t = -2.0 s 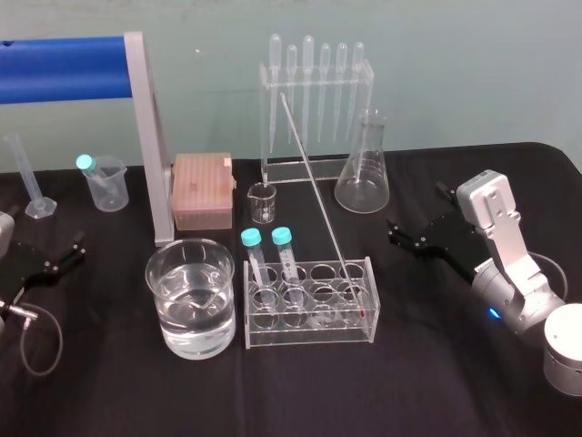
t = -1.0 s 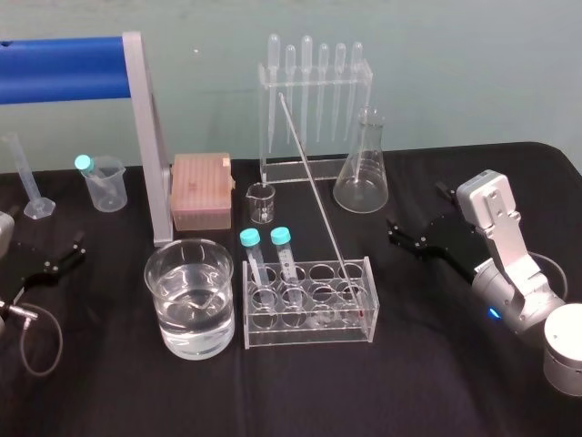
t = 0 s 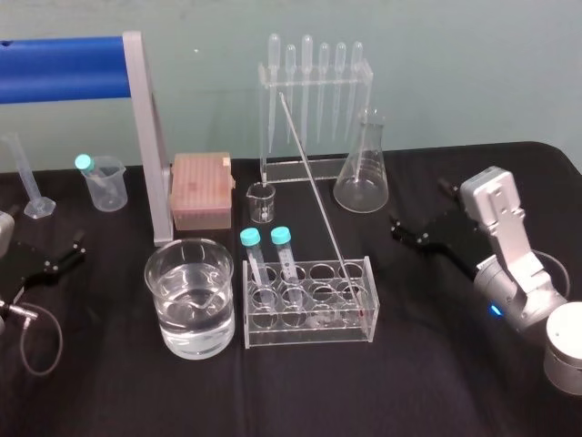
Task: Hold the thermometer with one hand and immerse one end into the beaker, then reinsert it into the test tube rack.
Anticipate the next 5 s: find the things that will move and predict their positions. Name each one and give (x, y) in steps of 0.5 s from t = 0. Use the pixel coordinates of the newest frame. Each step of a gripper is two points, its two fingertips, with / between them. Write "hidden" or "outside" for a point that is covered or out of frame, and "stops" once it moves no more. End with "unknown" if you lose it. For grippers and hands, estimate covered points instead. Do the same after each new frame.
robot's right gripper: (390, 211)/(437, 184) (393, 116)/(448, 93) (316, 99)/(366, 70) (281, 130)/(327, 112) (272, 148)/(318, 132) (267, 152)/(312, 135) (263, 156)/(307, 137) (263, 155)/(308, 137) (269, 152)/(300, 139) (282, 148)/(292, 144) (287, 147)/(290, 146)

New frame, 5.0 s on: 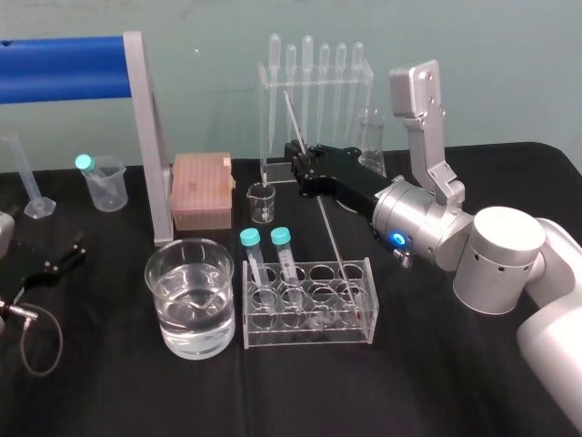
glass thermometer with red tip: (322, 206) (325, 184) (316, 111) (254, 100) (190, 111) (166, 149) (163, 174) (163, 184) (163, 192) stops
robot's right gripper: (287, 147)/(290, 146) (293, 121)/(297, 120) (288, 37)/(292, 36) outside (147, 29)/(150, 26) (120, 92)/(123, 89) (114, 128)/(116, 125) (111, 145)/(113, 142) (121, 141)/(123, 138) (124, 145)/(126, 142) (124, 144)/(126, 141)

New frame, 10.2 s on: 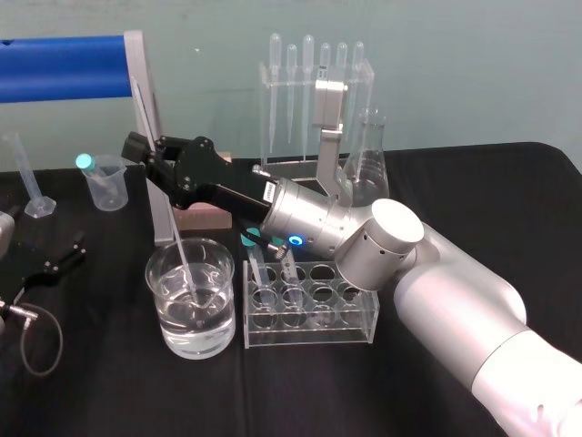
glass thermometer with red tip: (166, 194) (166, 194) (165, 184) (166, 147) (216, 108) (299, 75) (358, 119) (357, 140) (356, 160) (354, 180) (353, 193)
robot's right gripper: (124, 144)/(126, 141) (124, 144)/(126, 141) (123, 139)/(125, 136) (119, 93)/(121, 89) (160, 22)/(162, 18) (279, 2)/outside (344, 41)/(347, 39) (349, 76)/(352, 74) (342, 98)/(345, 96) (335, 120)/(338, 119) (333, 135)/(336, 133)

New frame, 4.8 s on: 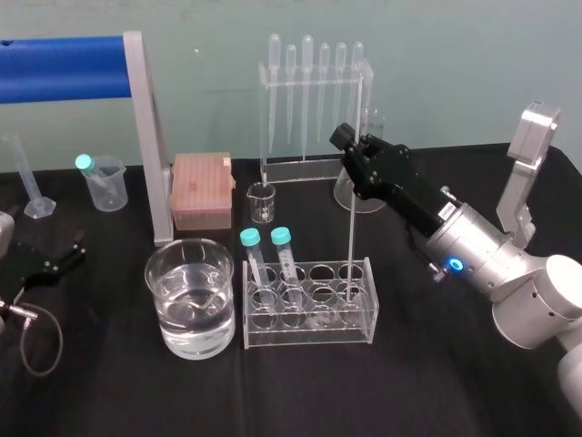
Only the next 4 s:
glass thermometer with red tip: (354, 191) (353, 195) (352, 199) (342, 202) (328, 204) stops
robot's right gripper: (335, 131)/(338, 129) (333, 135)/(336, 133) (331, 134)/(337, 130) (320, 136)/(342, 124) (314, 141)/(349, 121) (380, 123)/(431, 106) (402, 195)/(451, 185) (400, 201)/(448, 191) (400, 199)/(449, 190)

